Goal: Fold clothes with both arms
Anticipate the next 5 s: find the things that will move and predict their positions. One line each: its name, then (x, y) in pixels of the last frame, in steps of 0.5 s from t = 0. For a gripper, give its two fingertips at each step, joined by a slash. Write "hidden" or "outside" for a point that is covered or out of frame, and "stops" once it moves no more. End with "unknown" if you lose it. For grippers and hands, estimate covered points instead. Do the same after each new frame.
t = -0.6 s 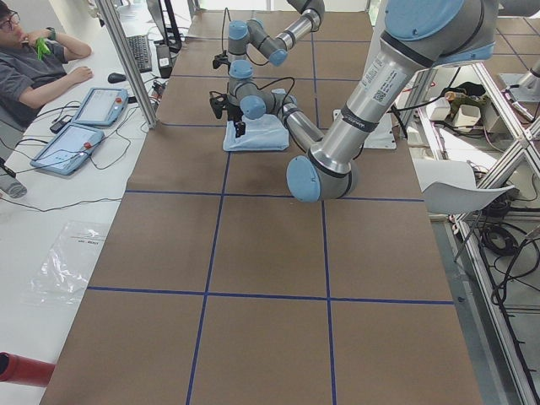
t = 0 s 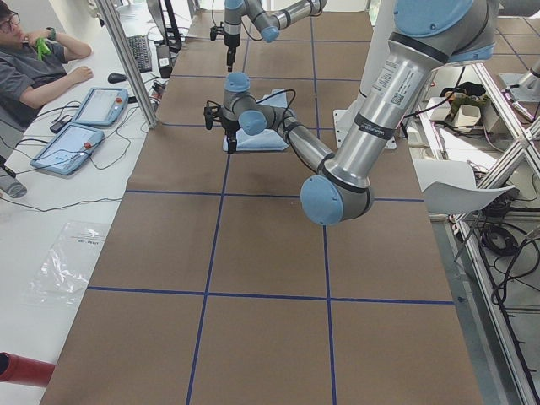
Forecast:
robot's left gripper: (230, 153)/(228, 136) (228, 180)/(232, 161) (225, 217)/(235, 196) (226, 245)/(233, 221) (224, 277)/(233, 251) (230, 289)/(241, 262) (231, 295)/(243, 268) (235, 298)/(246, 270) (236, 299)/(247, 271) (242, 293)/(247, 263) (243, 290)/(247, 261)
robot's right gripper: (231, 71)/(233, 63) (239, 47)/(238, 39) (247, 31)/(244, 24) (257, 29)/(255, 22) (262, 18)/(262, 11) (268, 12)/(269, 5) (273, 3)/outside stops

